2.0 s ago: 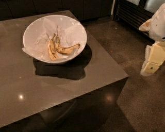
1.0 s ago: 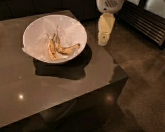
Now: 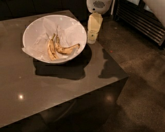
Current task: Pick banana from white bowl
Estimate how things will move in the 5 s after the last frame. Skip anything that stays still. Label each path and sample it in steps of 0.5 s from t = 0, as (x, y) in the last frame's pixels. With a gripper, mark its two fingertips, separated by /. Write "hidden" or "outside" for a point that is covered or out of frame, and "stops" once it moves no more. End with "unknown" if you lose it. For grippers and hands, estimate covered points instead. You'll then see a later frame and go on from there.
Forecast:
robot gripper with yellow fingers: (91, 43)/(94, 10) (84, 43)/(88, 11) (76, 43)/(79, 12) (69, 43)/(72, 13) (67, 44)/(69, 16) (66, 46)/(68, 19) (65, 48)/(67, 23) (66, 50)/(67, 26) (66, 52)/(68, 28) (67, 53)/(68, 30) (67, 54)/(68, 31)

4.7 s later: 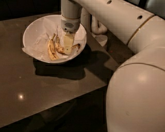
curved brown-spotted banana: (65, 49) (65, 49) (65, 49) (65, 49) (65, 49) (65, 49) (65, 49) (65, 50) (64, 52) (64, 49) (64, 46)
robot gripper with yellow fingers: (67, 54)/(69, 30) (67, 54)/(68, 32) (67, 55)/(68, 33) (66, 56)/(67, 34) (66, 57)/(67, 36) (65, 58)/(66, 38) (64, 59)/(65, 40) (65, 57)/(65, 46) (65, 57)/(65, 52) (65, 55)/(66, 50) (66, 52)/(66, 47)

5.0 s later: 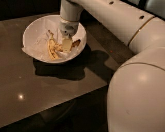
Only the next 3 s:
curved brown-spotted banana: (64, 46) (63, 45) (63, 44) (62, 49) (61, 53) (60, 58) (61, 66)
robot gripper with yellow fingers: (66, 52)/(66, 47) (65, 51)/(65, 45) (66, 51)/(66, 45) (67, 56)/(67, 49) (67, 62)/(67, 54) (64, 67)/(65, 58) (65, 78)/(65, 67)

